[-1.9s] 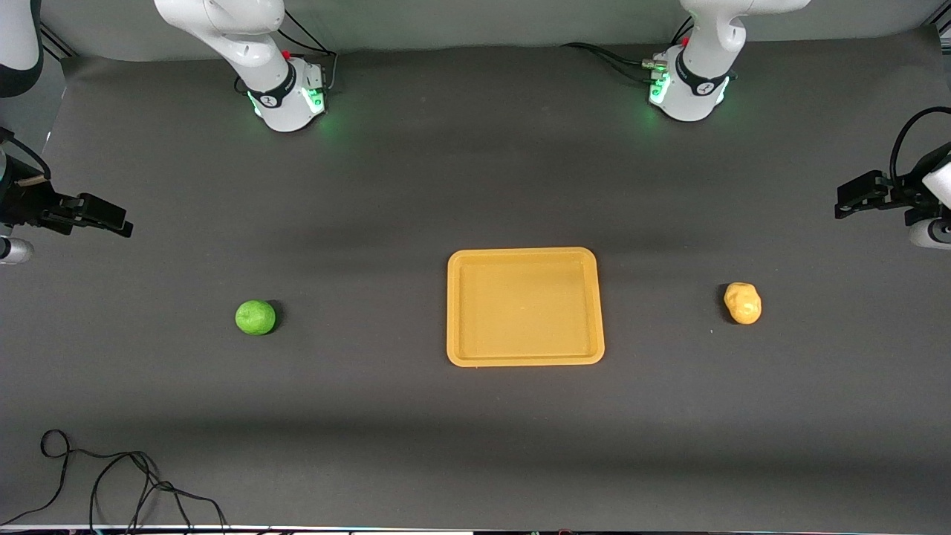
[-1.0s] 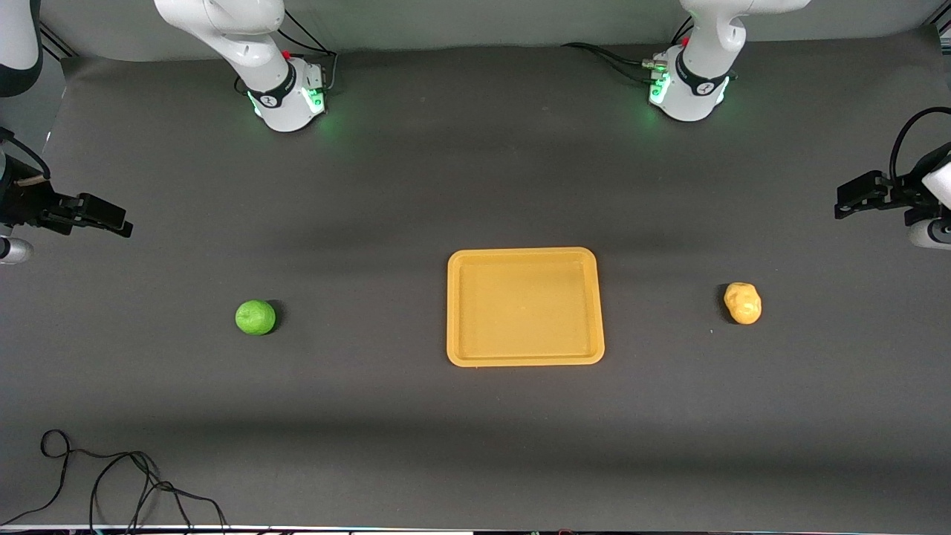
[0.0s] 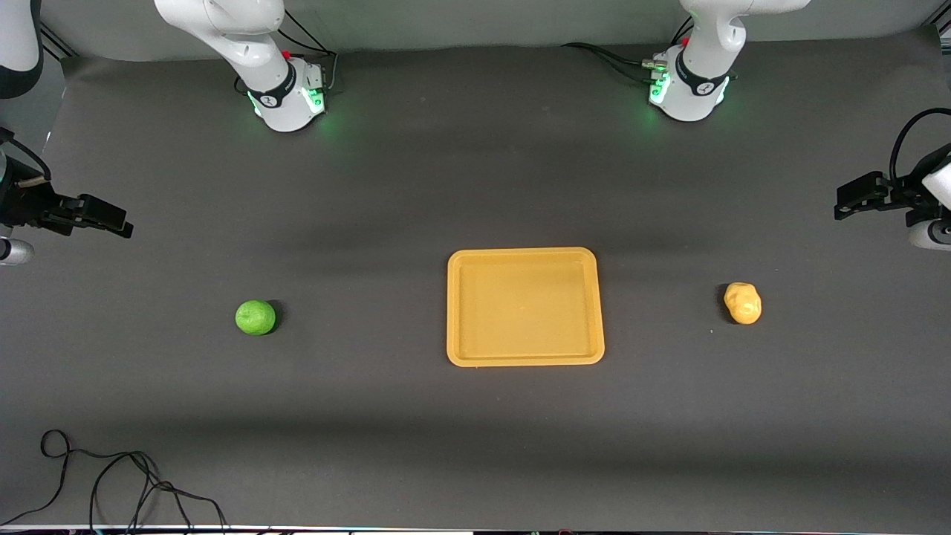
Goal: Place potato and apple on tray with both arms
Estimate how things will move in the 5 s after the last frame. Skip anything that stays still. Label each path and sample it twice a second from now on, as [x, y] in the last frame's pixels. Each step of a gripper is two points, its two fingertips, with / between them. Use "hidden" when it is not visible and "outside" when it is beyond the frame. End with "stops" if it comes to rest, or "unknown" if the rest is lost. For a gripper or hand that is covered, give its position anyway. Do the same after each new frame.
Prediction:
yellow potato: [743, 303] [743, 303] [743, 303] [743, 303] [743, 303] [743, 303] [733, 300] [672, 292] [587, 279] [552, 284] [550, 284]
robot's left gripper: [840, 214]/[906, 220] [840, 214]/[905, 220] [815, 257]/[875, 263] [752, 325]/[795, 330] [733, 314]/[774, 318] [728, 306]/[763, 310] [727, 302]/[757, 305] [658, 294]/[688, 292] [579, 285]/[606, 277] [543, 290]/[568, 280] [541, 293]/[566, 282]

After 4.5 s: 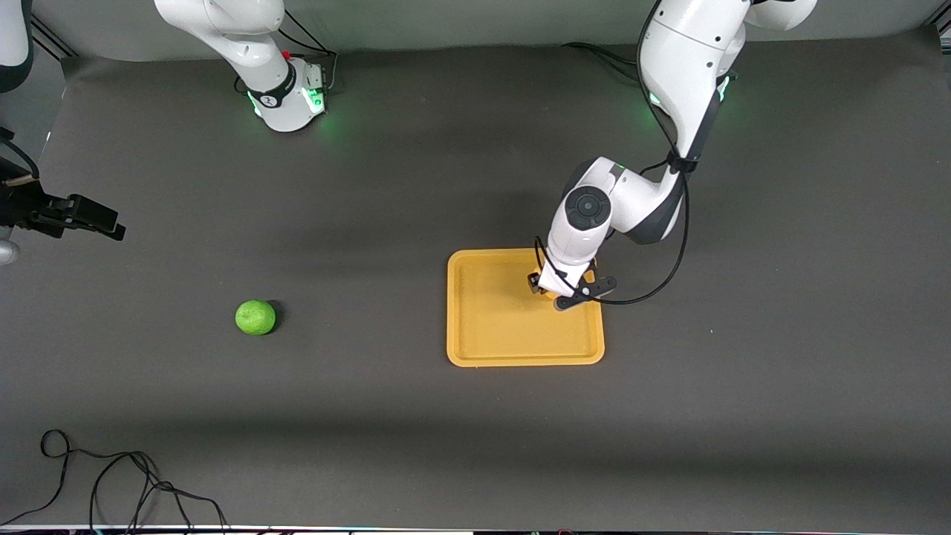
green apple: [256, 317] [256, 317] [256, 317] [256, 317] [256, 317] [256, 317] [256, 317] [257, 315] [259, 310] [262, 306] [354, 300]
robot's left gripper: [542, 290]/[567, 280] [541, 293]/[566, 282] [555, 302]/[591, 288] [633, 280]/[681, 273] [784, 251]/[843, 259] [841, 218]/[905, 223] stops
robot's right gripper: [64, 232]/[120, 235] [64, 233]/[120, 235] [65, 234]/[121, 237] [72, 256]/[126, 259] [152, 316]/[197, 318] [221, 325]/[259, 326] [233, 319]/[269, 320] [240, 317]/[271, 318] [213, 324]/[245, 323] [182, 312]/[224, 307] [360, 285]/[401, 286]

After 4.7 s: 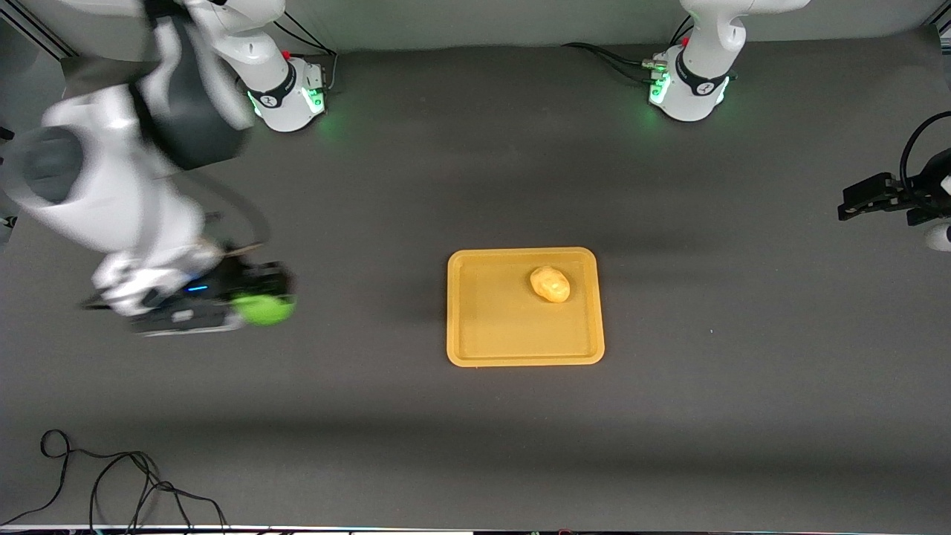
green apple: [263, 305] [403, 297] [497, 300] [507, 315] [507, 322] stops
robot's left gripper: [843, 214]/[907, 218] [843, 214]/[907, 218] [843, 214]/[907, 218] [841, 215]/[905, 219] [839, 215]/[902, 220] [838, 216]/[902, 220] [838, 215]/[902, 220] [838, 215]/[902, 220] [838, 216]/[902, 220] [835, 217]/[898, 221] [819, 218]/[884, 219]
robot's right gripper: [246, 301]/[288, 299] [405, 284]/[446, 287] [481, 304]/[516, 305] [490, 315]/[522, 316] [488, 326]/[519, 326] [489, 326]/[520, 326] [483, 324]/[523, 324] [449, 295]/[497, 299] [332, 268]/[391, 267] [165, 240]/[229, 236] [74, 233]/[136, 230]

